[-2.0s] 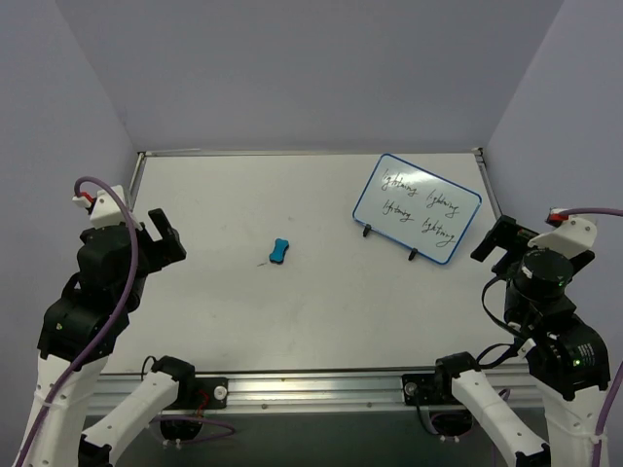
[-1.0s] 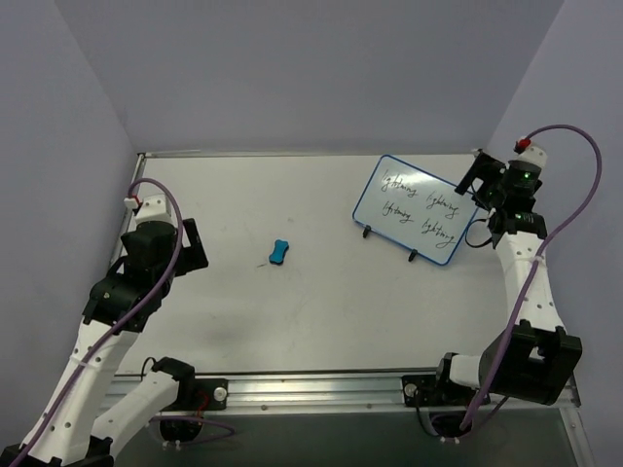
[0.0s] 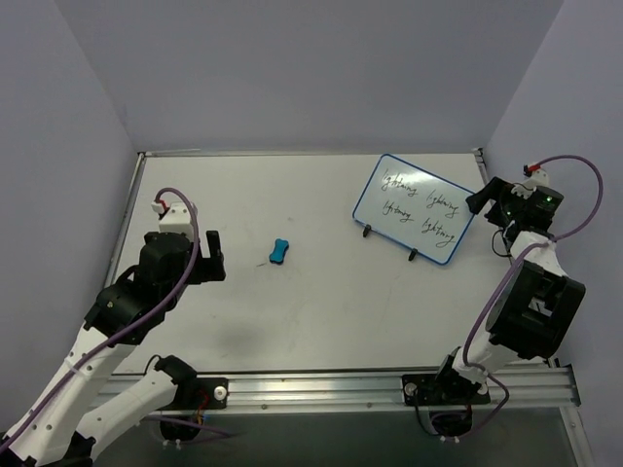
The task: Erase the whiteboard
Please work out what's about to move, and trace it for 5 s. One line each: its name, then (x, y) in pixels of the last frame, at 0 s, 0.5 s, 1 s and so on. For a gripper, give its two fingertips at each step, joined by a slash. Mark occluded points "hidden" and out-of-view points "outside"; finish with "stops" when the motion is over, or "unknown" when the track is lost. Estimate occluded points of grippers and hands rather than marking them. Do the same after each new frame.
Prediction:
blue-framed whiteboard: (417, 208) (417, 208) (417, 208) (414, 208) (411, 208) (409, 206) (408, 201) (403, 190) (401, 195) (399, 206) (397, 207)
robot's left gripper: (183, 256)/(221, 255) (187, 257)/(226, 258) (188, 257)/(227, 259) (189, 257)/(228, 260) (189, 257)/(228, 260) (190, 257)/(229, 260) (190, 257)/(229, 260) (191, 257)/(230, 260) (189, 256)/(228, 259) (197, 253)/(236, 256) (229, 247)/(265, 250)
robot's right gripper: (470, 197)/(491, 206) (460, 200)/(477, 204) (460, 192)/(468, 194) (456, 194)/(462, 195) (458, 190)/(459, 190) (457, 197)/(457, 197) (459, 192)/(459, 192) (457, 181)/(457, 181) (444, 157)/(444, 157) (443, 179)/(443, 179) (448, 182)/(448, 182)

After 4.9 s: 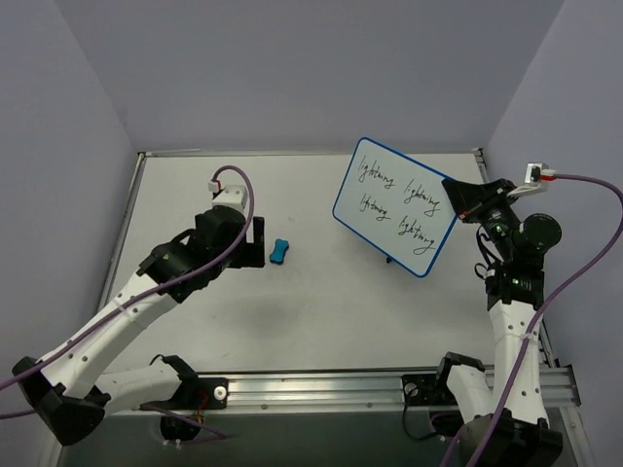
blue-framed whiteboard: (396, 206) (404, 209) (397, 217) (395, 239) (388, 271) (380, 280) (377, 280) (377, 278) (378, 274) stops
blue bone-shaped eraser: (279, 251) (279, 251) (279, 251) (279, 251) (279, 249) (307, 243) (335, 245) (345, 243) (344, 238) (357, 240) (379, 249)
robot's left gripper: (224, 247)/(261, 249) (247, 238)/(280, 241) (259, 245)/(288, 250) (266, 248)/(289, 252) (276, 245)/(286, 247) (287, 230)/(299, 232) (330, 243)/(340, 246) (341, 239)/(350, 241) (339, 231)/(348, 232) (351, 232)/(359, 234) (378, 243)/(387, 247)
robot's right gripper: (447, 181)/(447, 181) (459, 186)/(459, 186) (448, 192)/(448, 192) (441, 213)/(441, 213) (426, 239)/(426, 239) (419, 251)/(419, 251) (415, 251)/(415, 251) stops

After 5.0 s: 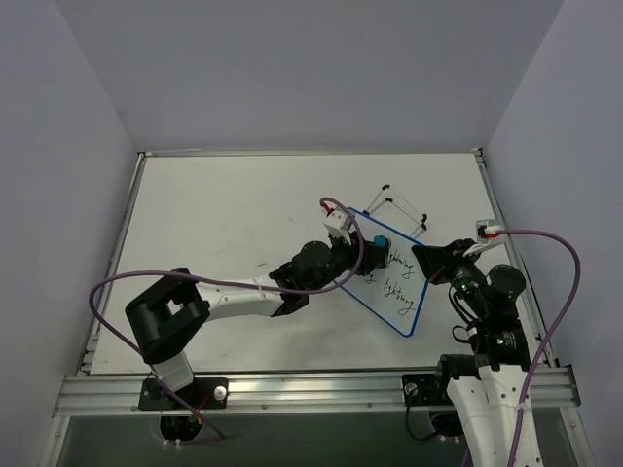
blue bone-shaped eraser: (381, 250) (342, 224) (347, 232) (354, 260) (335, 247) (356, 252) (386, 253) (383, 245) (381, 247) (408, 278) (372, 261)
robot's left gripper: (377, 243)/(386, 246) (341, 218)/(349, 219) (345, 228)/(354, 229) (356, 263)/(365, 265) (331, 240)/(339, 240) (357, 250)/(365, 252) (399, 247)/(408, 251) (382, 239)/(392, 242) (381, 241)/(390, 244) (409, 273)/(417, 278) (375, 255)/(384, 257)

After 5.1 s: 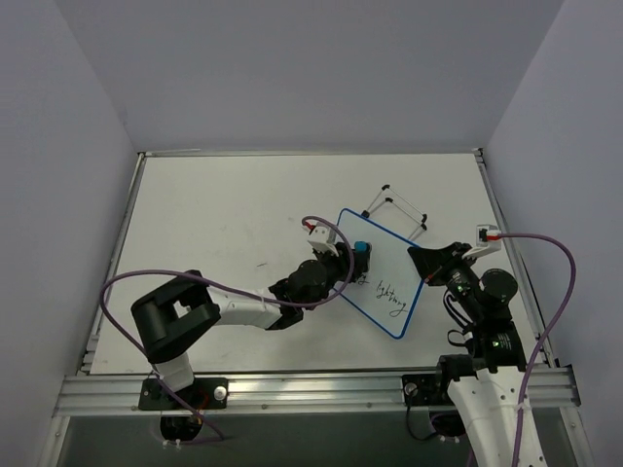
blue-framed whiteboard: (375, 272) (383, 268) (384, 266) (386, 264) (385, 263) (379, 270) (382, 269) (384, 267) (379, 269) (374, 273) (374, 273)
blue bone-shaped eraser: (361, 256) (348, 264) (347, 267) (371, 276) (374, 271) (358, 255) (362, 266) (371, 278) (387, 283) (396, 283) (381, 277)
robot's left gripper: (359, 250)/(368, 252) (346, 259)/(354, 259) (344, 263)/(352, 263) (371, 270)/(379, 272) (374, 266)/(382, 268) (357, 248)/(365, 250) (359, 262)/(367, 263) (369, 275)/(377, 278) (390, 275)/(398, 279) (399, 276)/(406, 282) (373, 267)/(381, 271)

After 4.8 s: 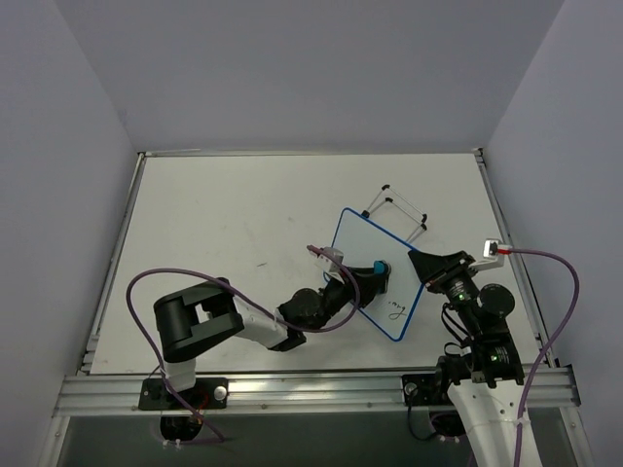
blue-framed whiteboard: (374, 273) (374, 273) (374, 275) (379, 271) (382, 269) (383, 269) (383, 268) (383, 271) (381, 273) (387, 267) (385, 268)
blue bone-shaped eraser: (381, 275) (381, 281) (404, 305) (390, 297) (391, 297) (406, 307) (391, 291) (403, 303) (403, 307) (381, 299) (397, 300)
robot's left gripper: (378, 268)/(386, 272) (379, 275)/(387, 280) (402, 297)/(410, 305) (385, 288)/(393, 294) (392, 291)/(401, 297) (405, 300)/(413, 308) (390, 283)/(398, 289) (401, 294)/(409, 302) (409, 306)/(417, 315) (378, 290)/(387, 294) (389, 292)/(397, 299)
robot's right gripper: (411, 252)/(412, 252) (412, 251)/(413, 252) (411, 250)/(412, 251) (412, 247)/(414, 248) (414, 245)/(415, 245) (413, 244)/(415, 245) (413, 244)/(415, 245) (414, 245)/(416, 246) (411, 245)/(413, 245) (416, 238)/(418, 239) (416, 238)/(418, 239)

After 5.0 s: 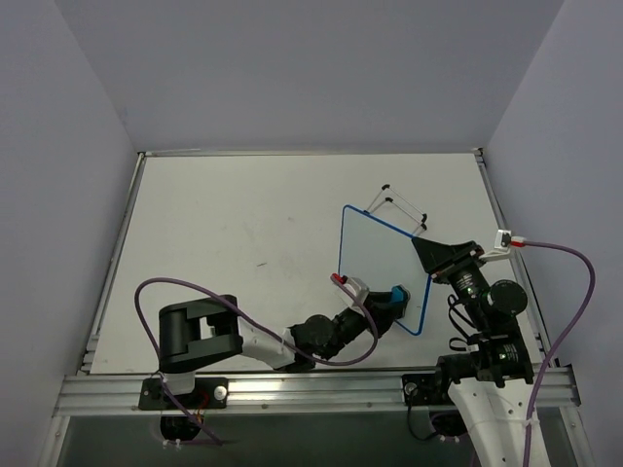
blue-framed whiteboard: (385, 269) (383, 274) (382, 276) (387, 271) (390, 268) (380, 277) (375, 294) (365, 315) (364, 325) (367, 319) (367, 318)
blue bone-shaped eraser: (399, 301) (412, 309) (408, 315) (412, 311) (401, 307) (339, 274) (308, 265) (282, 257) (267, 259) (230, 285) (228, 288)
robot's left gripper: (397, 294)/(406, 301) (419, 304)/(426, 313) (407, 307)/(413, 316) (410, 303)/(417, 312) (397, 296)/(406, 305) (332, 267)/(342, 270) (302, 258)/(312, 258) (277, 252)/(287, 251) (260, 254)/(270, 253) (222, 281)/(232, 278) (210, 284)/(240, 272)
robot's right gripper: (415, 239)/(417, 240) (413, 242)/(415, 243) (413, 242)/(414, 242) (415, 239)/(417, 240) (416, 240)/(418, 241) (413, 243)/(414, 244) (411, 248)/(412, 249) (407, 267)/(407, 267) (404, 272)/(404, 272) (404, 266)/(404, 266) (403, 265)/(403, 265)

